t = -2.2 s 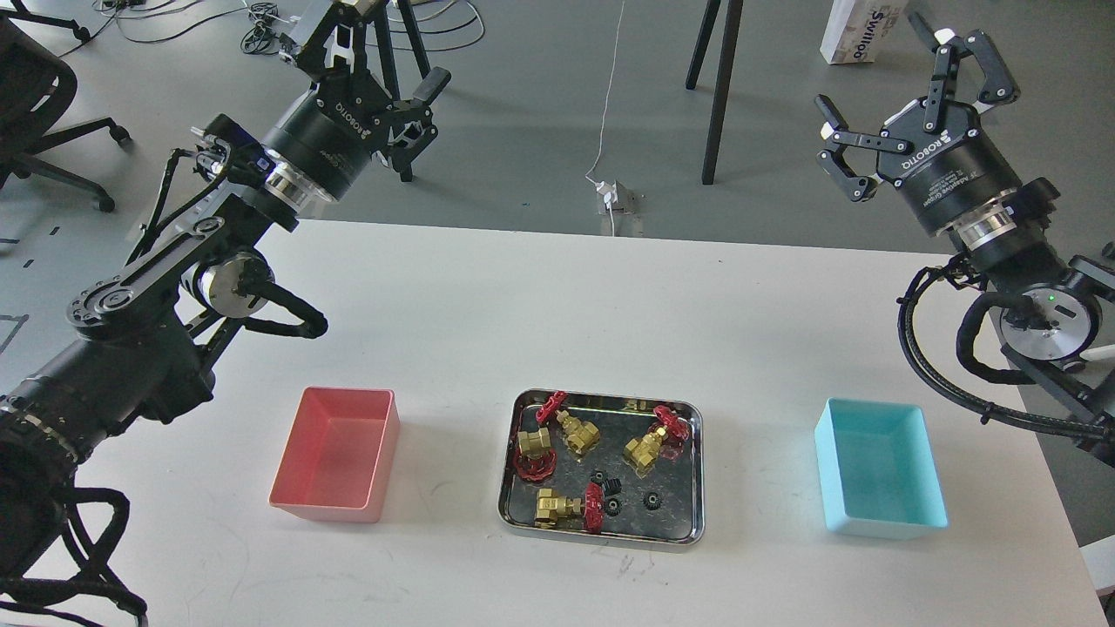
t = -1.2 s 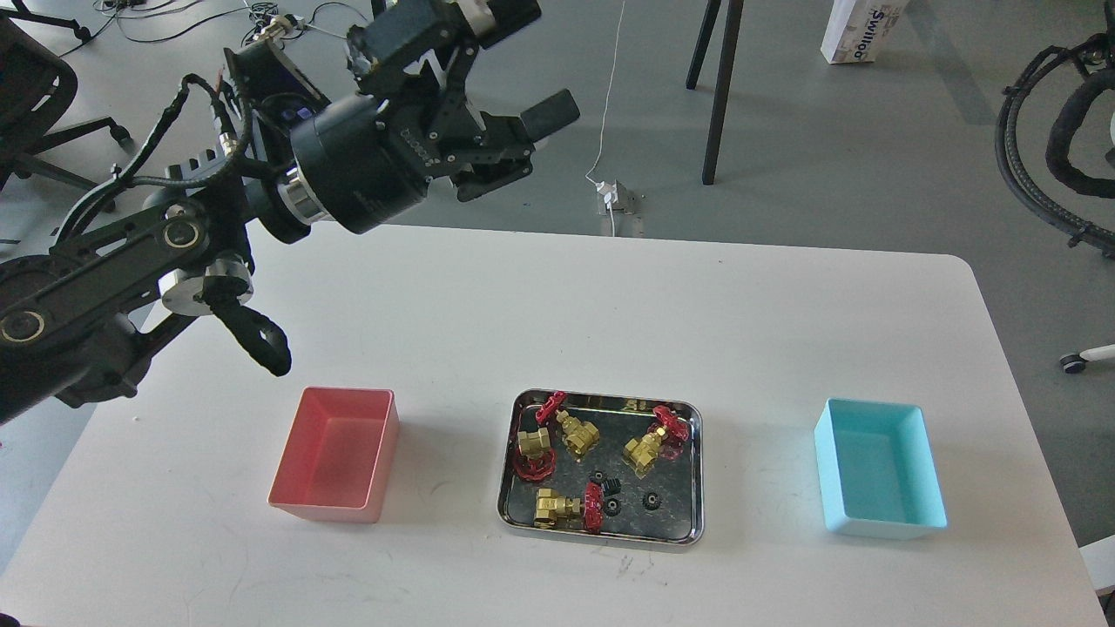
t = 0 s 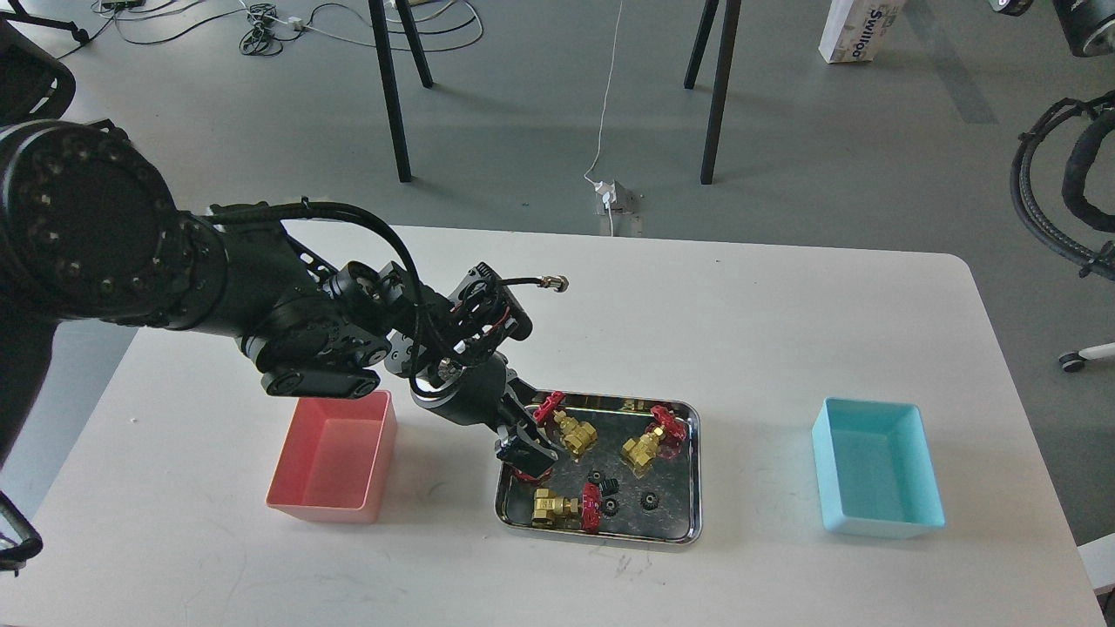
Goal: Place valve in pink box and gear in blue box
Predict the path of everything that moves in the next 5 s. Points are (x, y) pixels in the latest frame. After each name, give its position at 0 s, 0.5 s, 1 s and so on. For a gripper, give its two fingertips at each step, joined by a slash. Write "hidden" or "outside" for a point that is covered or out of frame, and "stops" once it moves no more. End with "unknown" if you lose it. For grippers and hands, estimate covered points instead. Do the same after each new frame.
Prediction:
brass valve with red handwheel: (533, 455) (533, 455) (533, 455) (533, 455) (534, 449) (525, 427) (462, 362) (365, 373) (323, 423) (334, 438) (335, 442)
robot's left gripper: (559, 442)/(526, 386) (553, 457)/(521, 407) (540, 456)/(521, 423) (545, 450)/(528, 421) (543, 433)/(542, 430) (546, 397)/(545, 394) (470, 325)/(468, 322) (354, 343)/(351, 340) (310, 396)/(308, 393) (331, 410)/(328, 407) (340, 420)/(328, 406)

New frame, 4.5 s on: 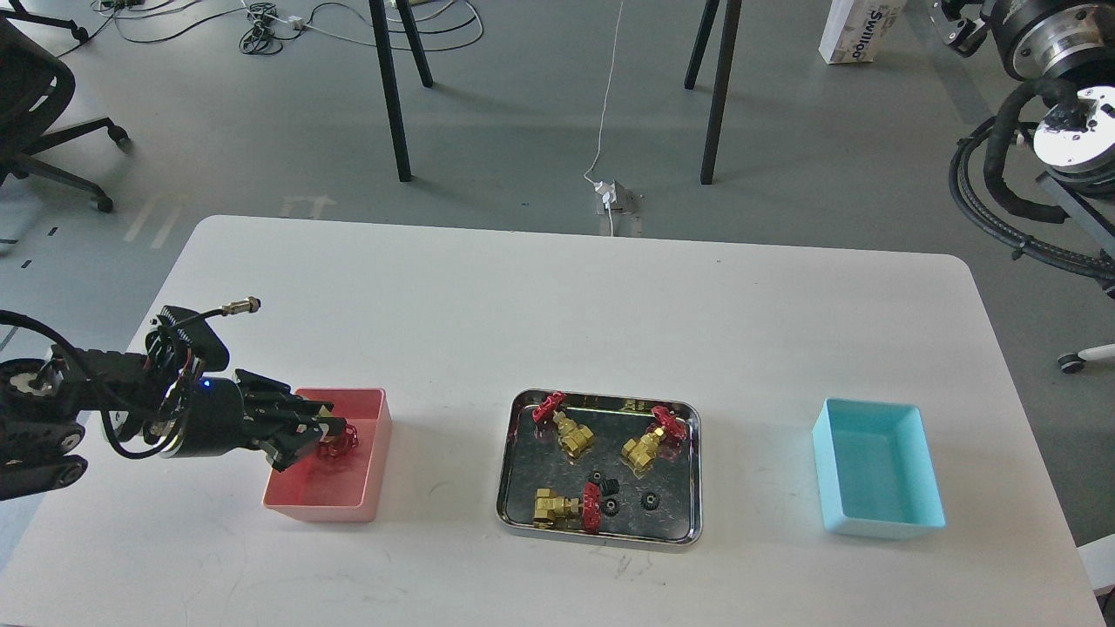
robot's left gripper: (330, 410)/(327, 407) (341, 421)/(327, 405) (358, 412)/(331, 382) (363, 307)/(327, 293) outside outside/(529, 54) outside/(546, 86) (498, 21)/(557, 106) (502, 27)/(560, 111) (501, 35)/(559, 118) (500, 43)/(558, 125)
robot's right gripper: outside outside outside outside outside/(741, 68) (693, 418)/(732, 379) (694, 500)/(704, 448) (678, 510)/(683, 459) (653, 517)/(657, 472) (652, 524)/(656, 485) (641, 523)/(645, 485)

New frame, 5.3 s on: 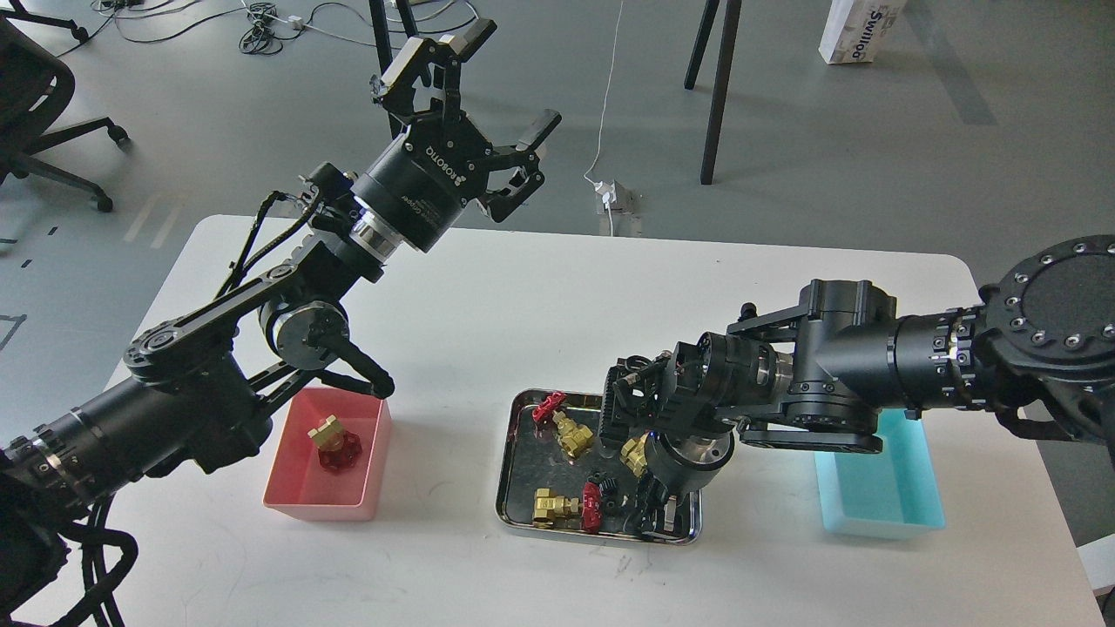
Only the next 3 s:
small black gear: hidden hidden hidden hidden (762, 355) (846, 425) (869, 451)
robot's left gripper: (500, 45)/(557, 127) (500, 46)/(557, 128) (499, 47)/(556, 129) (499, 49)/(556, 130) (497, 59)/(552, 139) (518, 75)/(572, 155) (518, 80)/(571, 159)
robot's right gripper: (642, 526)/(646, 490) (643, 526)/(647, 496) (647, 519)/(649, 502) (645, 479)/(647, 466) (805, 355)/(813, 349) (870, 447)/(882, 442) (852, 429)/(906, 408)

